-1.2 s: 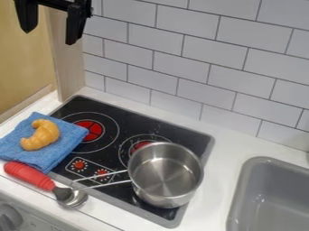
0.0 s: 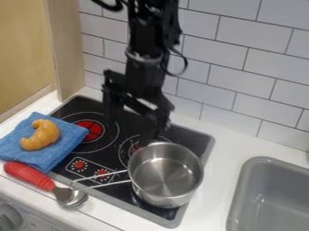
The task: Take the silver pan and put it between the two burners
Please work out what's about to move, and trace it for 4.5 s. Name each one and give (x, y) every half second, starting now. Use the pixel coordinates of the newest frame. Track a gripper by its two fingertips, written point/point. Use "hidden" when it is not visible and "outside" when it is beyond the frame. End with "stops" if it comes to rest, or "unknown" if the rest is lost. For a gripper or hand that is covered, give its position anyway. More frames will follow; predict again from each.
silver pan: (164, 175) (164, 176) (164, 176) (157, 159) (144, 129) (135, 117) (131, 113) (126, 114) (122, 116) (122, 116)
black robot gripper: (111, 125)/(143, 145) (121, 140)/(146, 156) (131, 154)/(148, 167) (126, 143)/(138, 151) (111, 114)/(119, 117) (104, 108)/(111, 110) (102, 107)/(109, 109) (91, 108)/(106, 109) (77, 109)/(105, 109) (72, 82)/(111, 87)

